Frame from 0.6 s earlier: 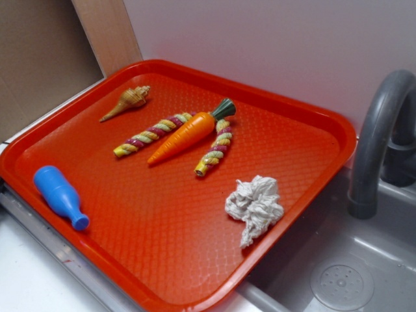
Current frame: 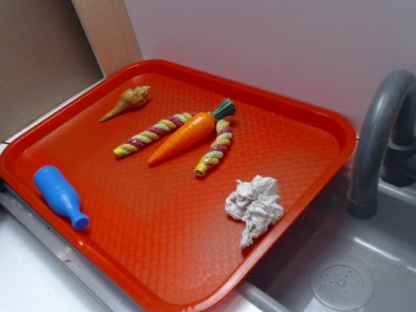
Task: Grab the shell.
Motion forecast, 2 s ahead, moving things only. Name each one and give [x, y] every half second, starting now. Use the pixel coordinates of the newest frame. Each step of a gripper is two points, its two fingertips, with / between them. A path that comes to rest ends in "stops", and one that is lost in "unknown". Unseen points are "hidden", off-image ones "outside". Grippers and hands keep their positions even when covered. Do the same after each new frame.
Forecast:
robot's right gripper: outside [28, 25]/[58, 29] [102, 60]/[127, 69] [124, 91]/[147, 103] [129, 100]/[146, 110]

